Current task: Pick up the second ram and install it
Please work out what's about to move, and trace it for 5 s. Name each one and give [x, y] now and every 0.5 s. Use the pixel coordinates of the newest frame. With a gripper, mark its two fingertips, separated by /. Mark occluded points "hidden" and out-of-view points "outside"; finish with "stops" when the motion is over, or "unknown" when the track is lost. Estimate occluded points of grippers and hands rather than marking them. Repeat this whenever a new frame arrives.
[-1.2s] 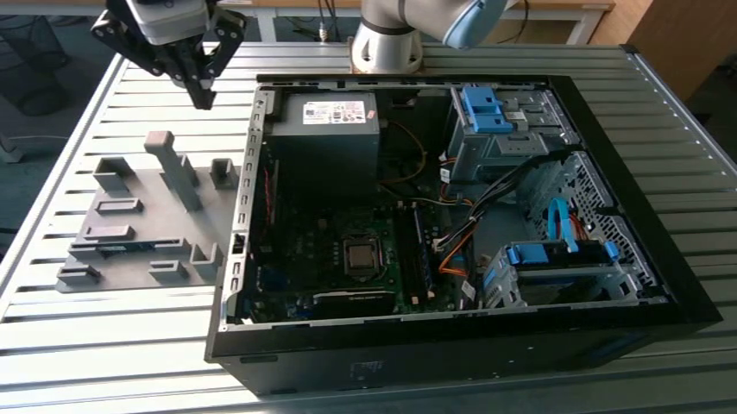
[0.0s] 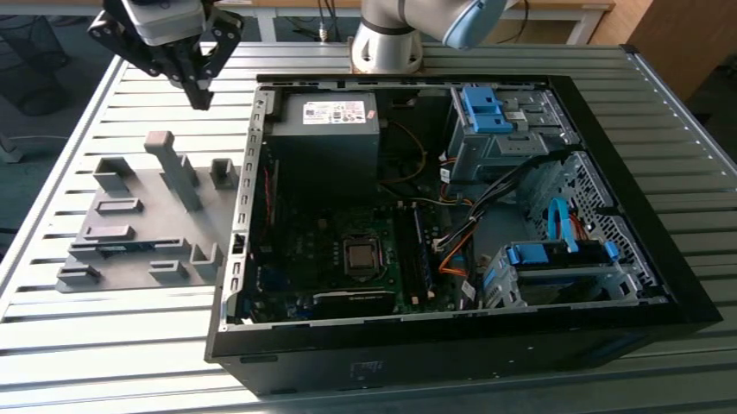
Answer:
gripper: [210, 122]/[209, 122] [209, 122]/[209, 122] [209, 123]/[208, 123] [208, 123]/[207, 123] [207, 123]/[206, 123] [206, 123]/[205, 123] [205, 123]/[205, 123] [204, 123]/[203, 123] [200, 123]/[199, 123] [196, 125]/[196, 125] [192, 128]/[191, 128]

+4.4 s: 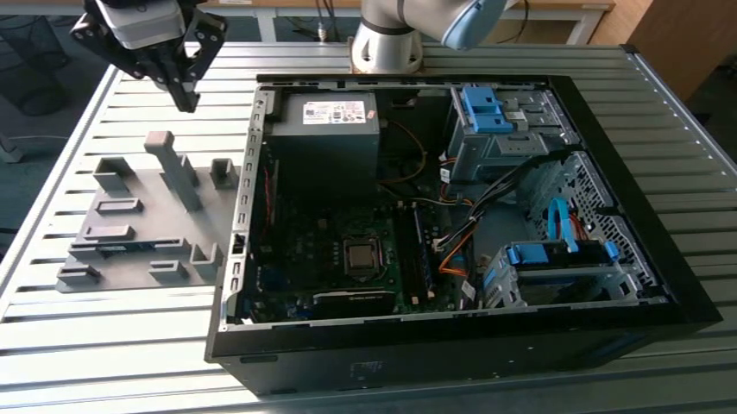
gripper: [197, 124]/[196, 124] [193, 127]/[193, 127] [187, 131]/[186, 131] [180, 133]/[180, 133] [165, 134]/[164, 134] [145, 136]/[144, 136] [122, 138]/[121, 138] [97, 142]/[97, 142] [82, 144]/[81, 144] stops

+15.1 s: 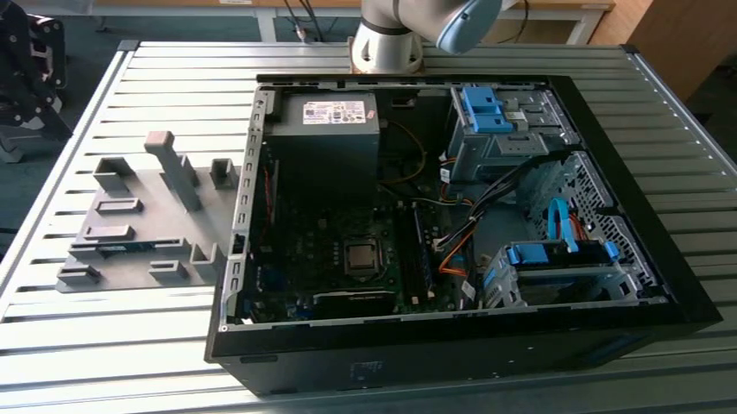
gripper: [74, 153]/[73, 153] [74, 155]/[74, 155] [75, 156]/[75, 157] [74, 157]/[74, 158] [77, 153]/[71, 163] [76, 154]/[68, 168] [75, 160]/[67, 174] [79, 165]/[71, 180] [82, 170]/[75, 184] [85, 174]/[78, 189] [87, 177]/[80, 191]

